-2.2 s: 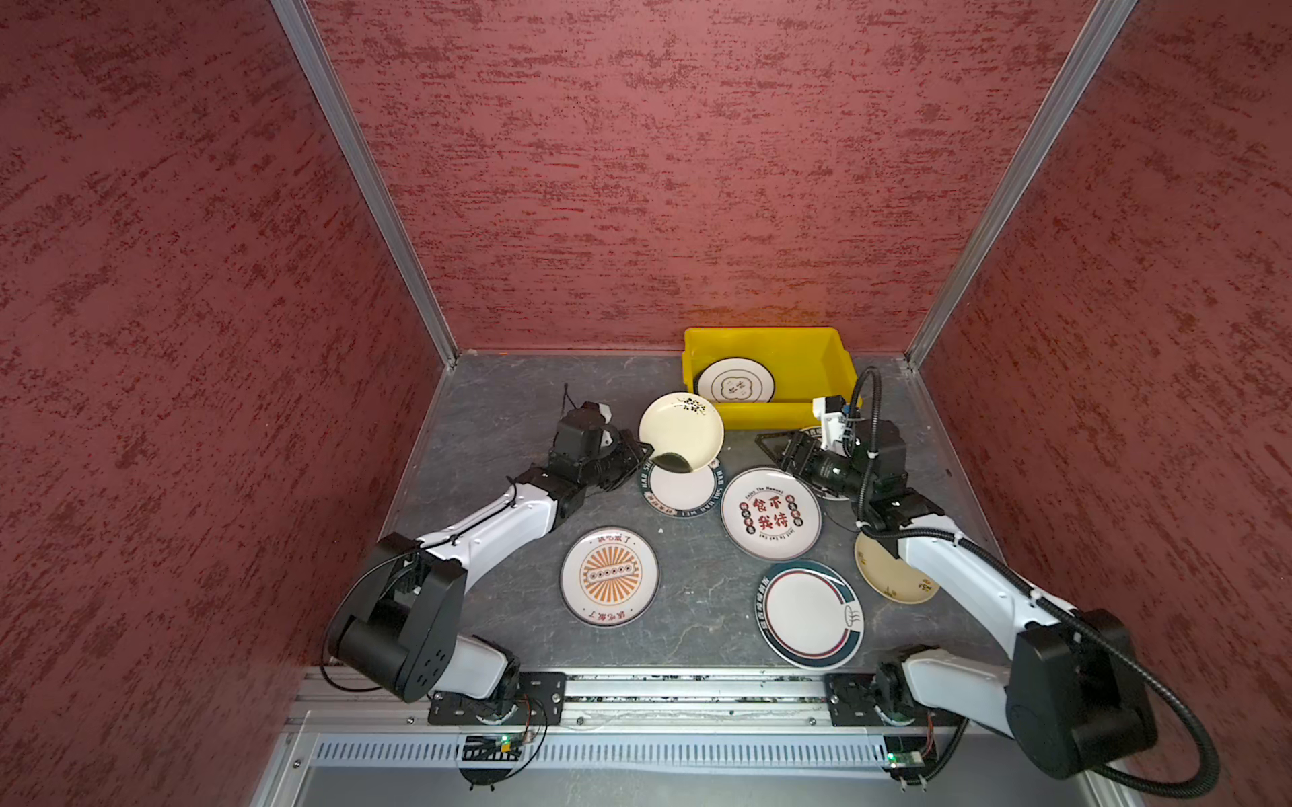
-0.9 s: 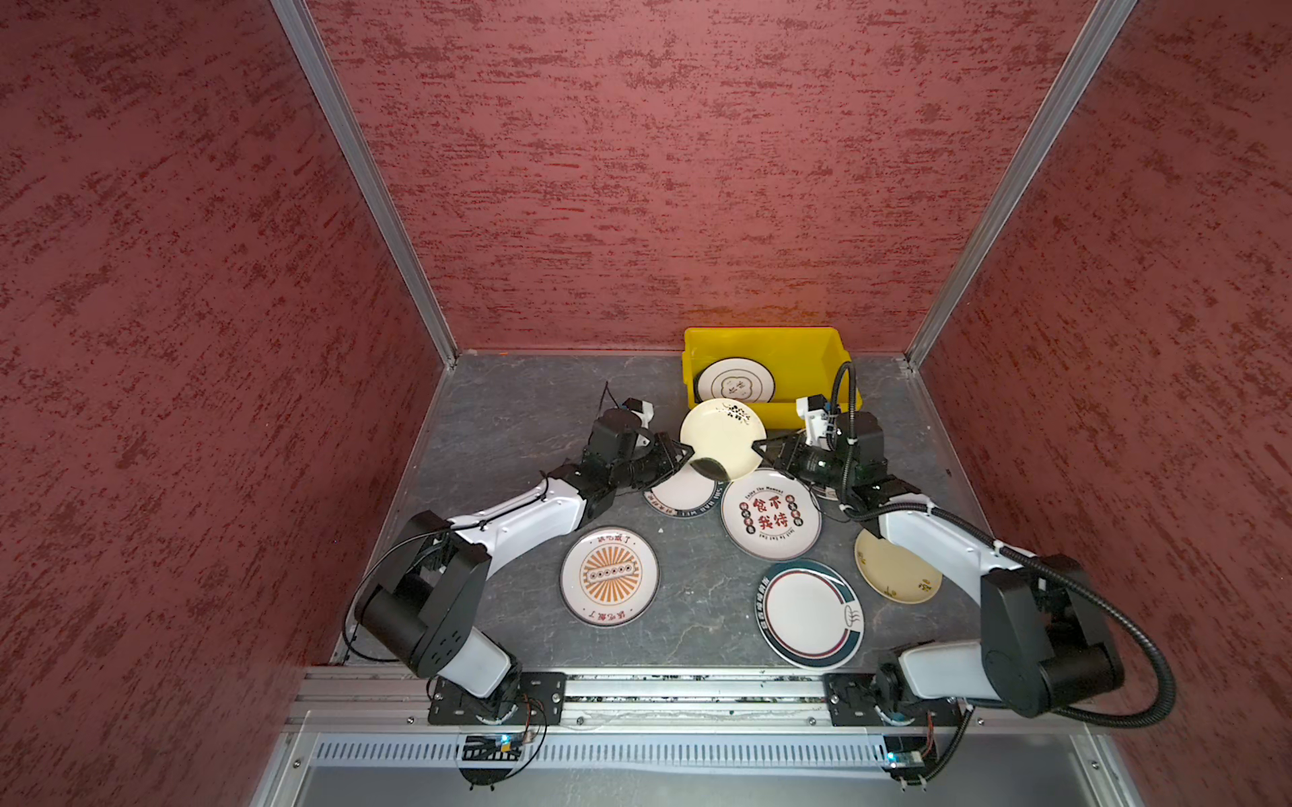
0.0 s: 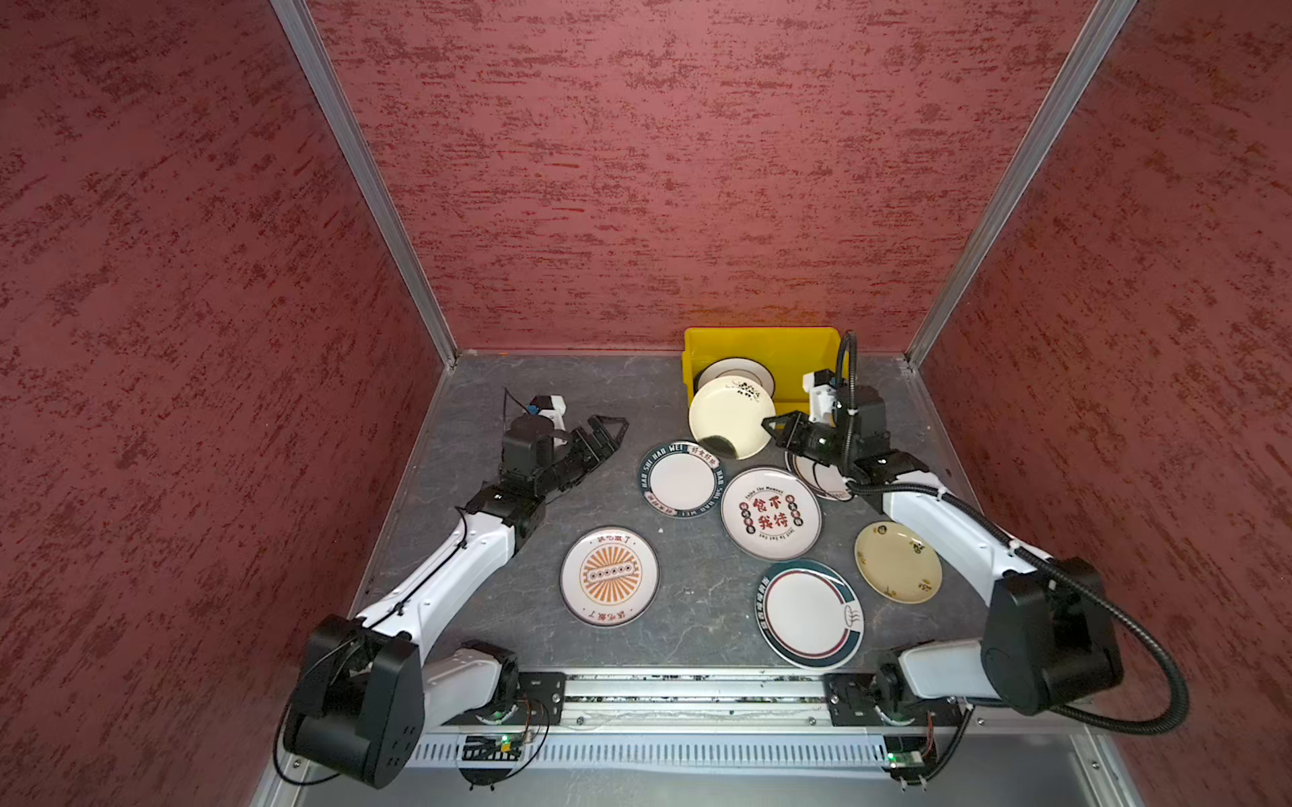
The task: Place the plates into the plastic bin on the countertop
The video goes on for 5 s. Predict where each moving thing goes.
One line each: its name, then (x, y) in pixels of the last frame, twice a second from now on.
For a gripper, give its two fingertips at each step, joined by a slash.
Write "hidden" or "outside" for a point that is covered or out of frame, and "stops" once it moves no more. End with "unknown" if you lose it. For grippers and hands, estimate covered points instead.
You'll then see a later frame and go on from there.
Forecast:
cream plate with dark patch: (731, 418) (750, 367) (753, 366) (743, 371) (735, 381) stops
robot's left gripper: (599, 448)/(626, 423) (571, 459)/(600, 435) (564, 468)/(596, 448) (565, 479)/(598, 463) (565, 477)/(597, 462) (562, 478)/(593, 461) (564, 489)/(594, 468) (559, 520)/(588, 495) (563, 550)/(590, 521) (560, 564)/(587, 533) (564, 568)/(579, 550)
robot's right gripper: (764, 422)/(765, 423) (783, 369)/(785, 369) (781, 366)/(783, 367) (773, 367)/(774, 368) (757, 368)/(786, 377) (766, 354)/(802, 368) (761, 390)/(790, 408) (767, 403)/(795, 421) stops

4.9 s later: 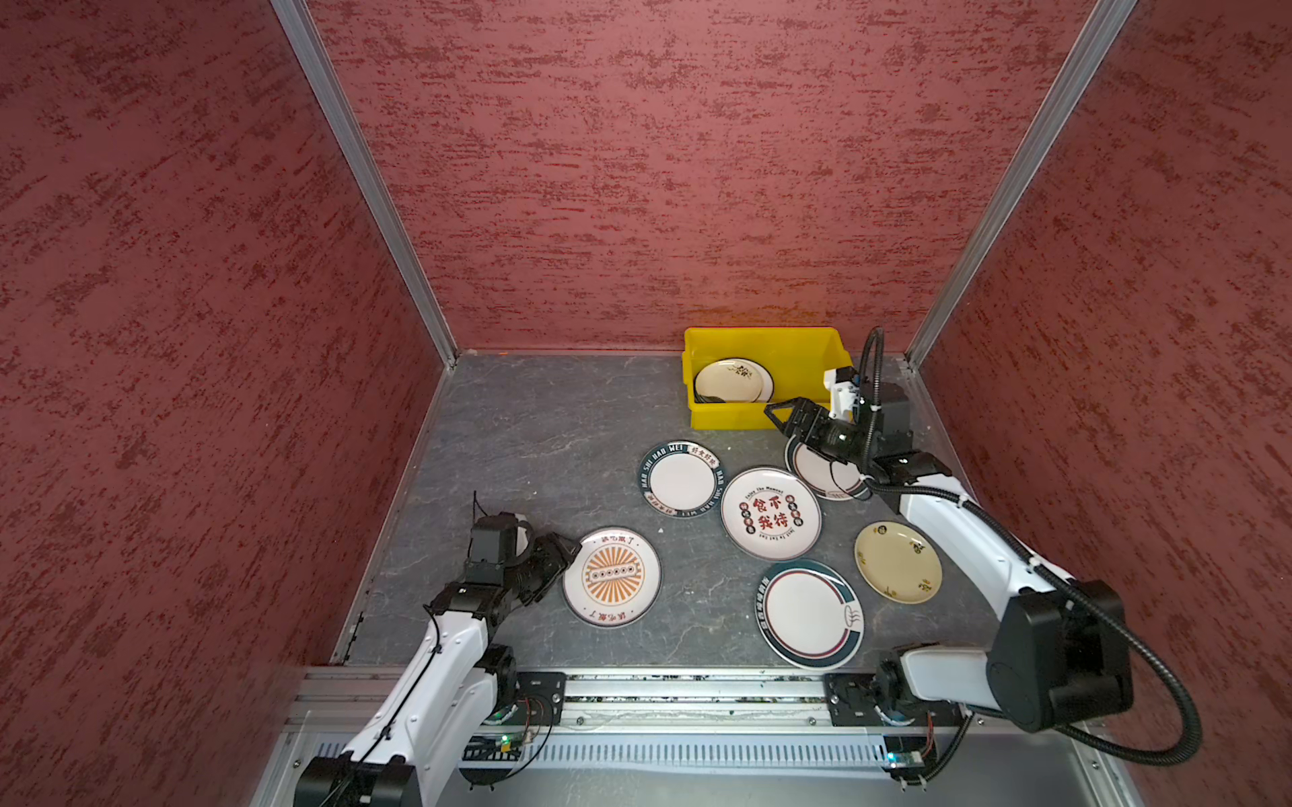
orange sunburst plate: (612, 575) (618, 575) (633, 575) (640, 570) (647, 565) (648, 557) (642, 544) (646, 507) (657, 478) (688, 453) (713, 447)
robot's left gripper: (562, 568)/(580, 547) (569, 572)/(583, 556) (584, 568)/(594, 558) (585, 575)/(595, 566) (601, 573)/(608, 566) (607, 566)/(609, 565) (602, 549)/(603, 548) (605, 515)/(605, 514) (616, 488)/(617, 487) (653, 458)/(654, 457) (670, 453)/(671, 452)
robot's right gripper: (767, 409)/(794, 426) (766, 407)/(793, 424) (765, 408)/(792, 425) (765, 408)/(792, 425) (765, 409)/(791, 426) (764, 408)/(791, 425) (764, 410)/(789, 428) (761, 415)/(786, 432) (752, 420)/(776, 436) (738, 432)/(753, 443) (742, 434)/(743, 435)

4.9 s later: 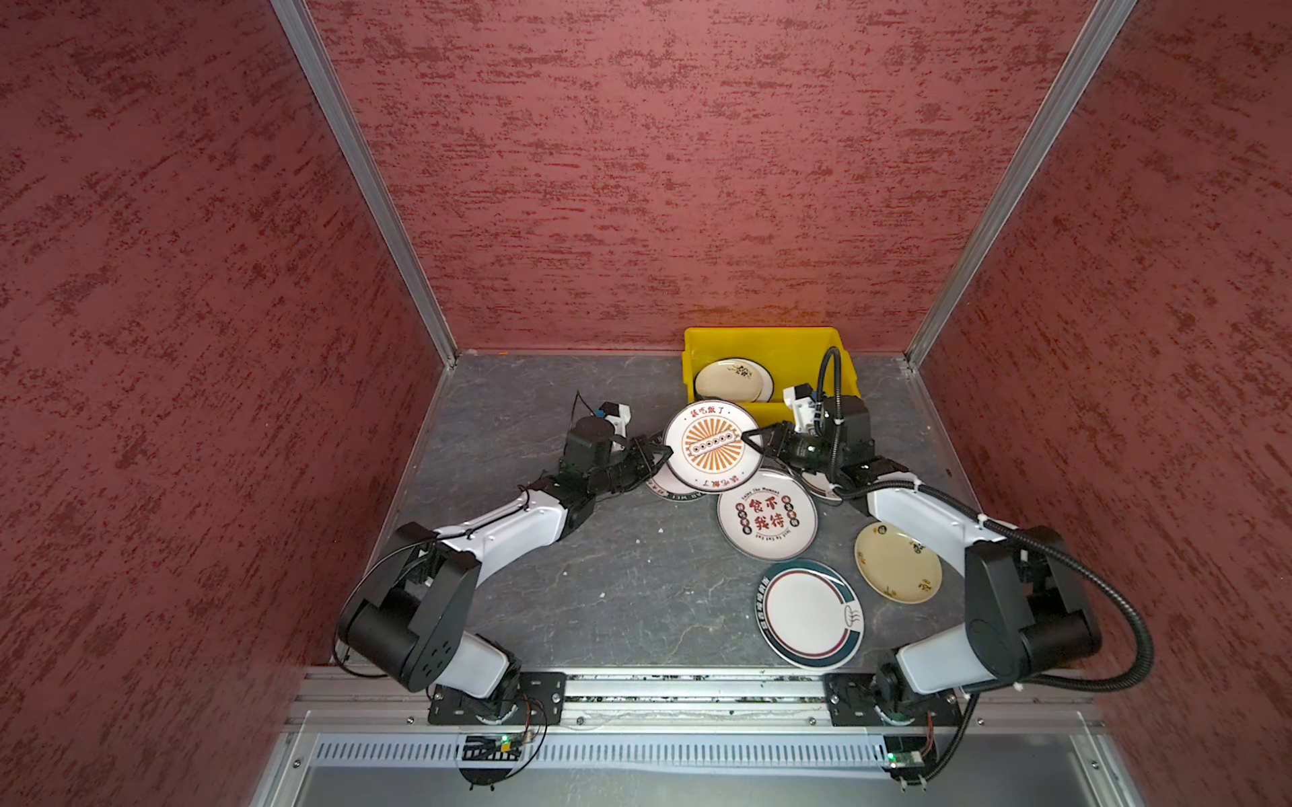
orange sunburst plate: (713, 446) (715, 451) (719, 443) (739, 397) (753, 367) (744, 371) (741, 373) stops
robot's left gripper: (671, 452)/(672, 451) (667, 452)/(685, 439) (648, 444)/(674, 425) (630, 453)/(660, 440) (619, 471)/(649, 458) stops
robot's right gripper: (742, 437)/(744, 438) (744, 438)/(745, 438) (749, 441)/(750, 442) (770, 386)/(772, 386) (785, 353)/(787, 353) (774, 361)/(775, 362) (766, 360)/(778, 367) (758, 363)/(793, 380) (793, 357)/(834, 373) (826, 431)/(867, 452) (875, 476)/(911, 510)

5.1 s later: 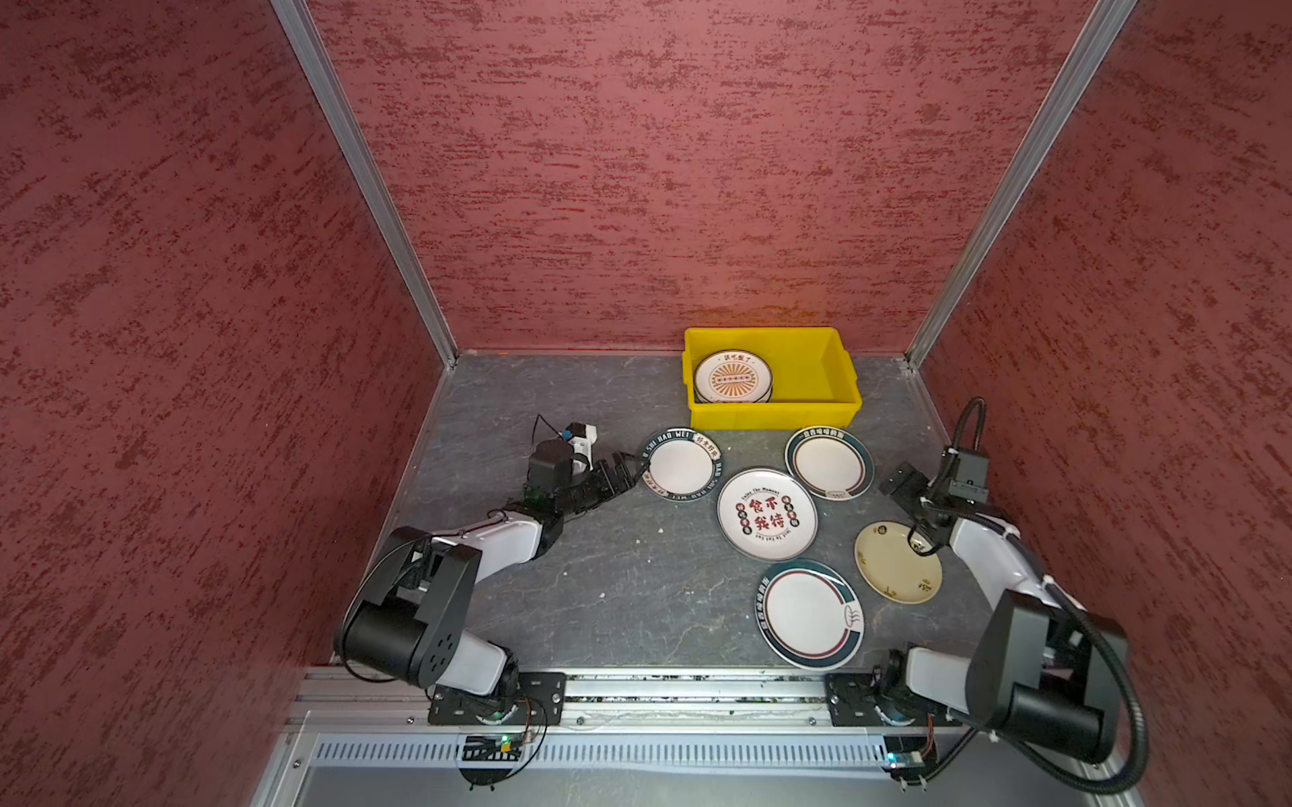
beige plate: (896, 563) (896, 563) (896, 563) (883, 548) (874, 535) (871, 529) (873, 527) (882, 508) (896, 476) (850, 410) (791, 361)
robot's left gripper: (621, 477)/(648, 462) (625, 476)/(649, 460) (651, 458)/(675, 448) (646, 452)/(674, 446) (636, 464)/(668, 459) stops
robot's right gripper: (887, 481)/(925, 517) (929, 527)/(967, 574) (907, 550)/(934, 600) (901, 553)/(913, 580) (893, 560)/(897, 568) (894, 557)/(895, 559) (897, 554)/(898, 556) (917, 534)/(918, 536) (926, 501)/(927, 503) (882, 430)/(883, 431) (823, 374)/(824, 375)

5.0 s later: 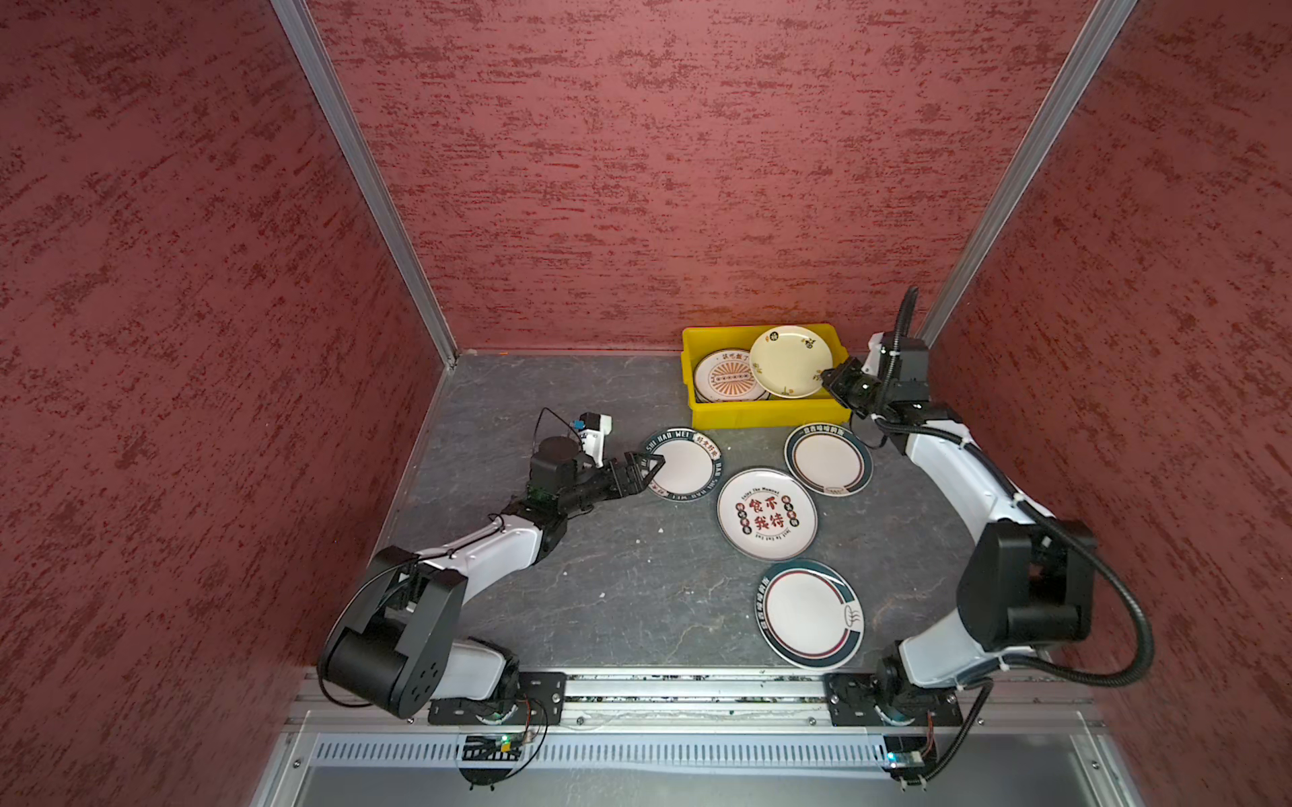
beige plate: (791, 361) (767, 353) (742, 367) (734, 369) stops
robot's right gripper: (823, 374)/(824, 375) (796, 359)/(797, 360) (767, 367)/(768, 368) (761, 365)/(762, 365) (755, 365)/(768, 371) (758, 361)/(794, 375) (801, 386)/(839, 406) (806, 462)/(844, 483) (800, 508)/(835, 529) (803, 522)/(838, 544) (801, 545)/(839, 567)

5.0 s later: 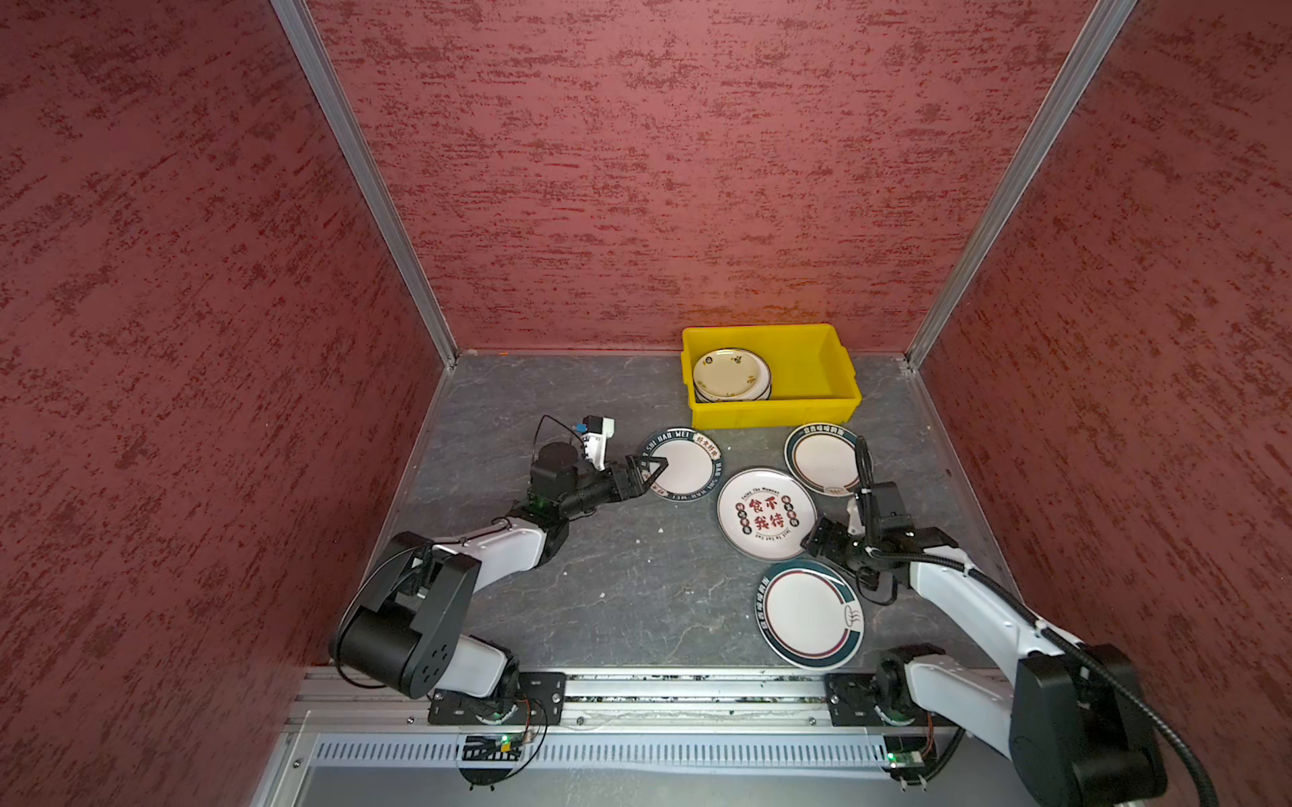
robot's left gripper: (642, 468)/(666, 463) (642, 468)/(666, 463) (642, 469)/(666, 463) (641, 470)/(665, 464) (645, 470)/(672, 463) (678, 519)/(707, 528) (711, 572)/(735, 584) (727, 574)/(747, 582) (730, 590)/(749, 597) (743, 597)/(758, 604) (748, 601)/(761, 607)
robot's right gripper: (801, 545)/(839, 567) (798, 554)/(841, 575) (797, 553)/(840, 575) (788, 553)/(831, 575) (788, 552)/(833, 573) (785, 510)/(827, 533) (788, 499)/(828, 523) (792, 494)/(832, 520) stops

